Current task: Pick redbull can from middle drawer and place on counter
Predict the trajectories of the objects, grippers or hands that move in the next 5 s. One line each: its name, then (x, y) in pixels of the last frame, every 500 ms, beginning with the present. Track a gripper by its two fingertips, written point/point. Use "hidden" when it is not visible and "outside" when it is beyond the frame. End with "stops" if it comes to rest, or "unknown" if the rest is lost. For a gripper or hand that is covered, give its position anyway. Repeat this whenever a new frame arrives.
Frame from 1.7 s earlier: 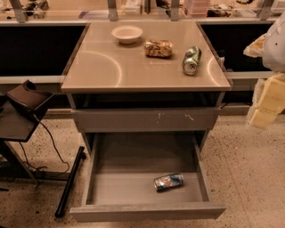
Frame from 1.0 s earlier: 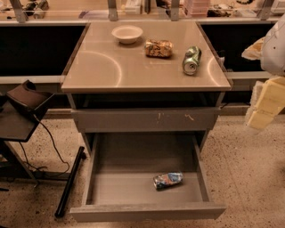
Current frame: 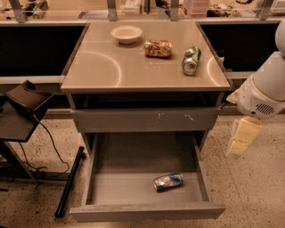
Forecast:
robot gripper: (232, 156)/(228, 99) (211, 174)/(212, 123) (189, 192)/(196, 147) (173, 193)/(181, 155) (166, 191)/(175, 157) (163, 190)/(172, 159) (159, 190)/(170, 163) (156, 193)/(167, 167) (155, 195)/(166, 170) (155, 195)/(166, 169) (155, 192)/(163, 174)

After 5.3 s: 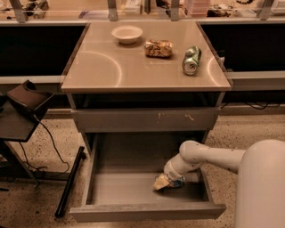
blue and silver redbull can: (170, 182) (171, 184) (172, 186) (179, 174) (185, 162) (189, 153) (190, 149) (184, 133) (168, 97) (165, 91) (157, 83)
gray wooden drawer: (147, 177) (148, 180) (148, 183) stops
robot gripper: (155, 188)/(160, 178) (155, 189)/(160, 179) (155, 190)/(160, 180) (158, 176)/(163, 167) (161, 162)/(166, 153) (163, 151)/(168, 142) (163, 146)/(168, 137) (154, 132)/(160, 123) (133, 101)/(141, 90) (130, 94)/(138, 83) (125, 87)/(133, 76)

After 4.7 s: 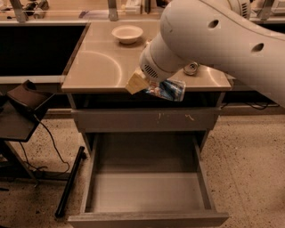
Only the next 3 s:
blue and silver redbull can: (164, 89) (154, 79) (143, 69) (140, 64) (142, 55) (143, 52) (145, 53)
robot gripper: (129, 92)/(137, 81) (123, 84)/(131, 74) (118, 77)/(125, 67) (118, 69)/(124, 60) (120, 59)/(126, 51) (121, 55)/(127, 46) (122, 53)/(127, 44)

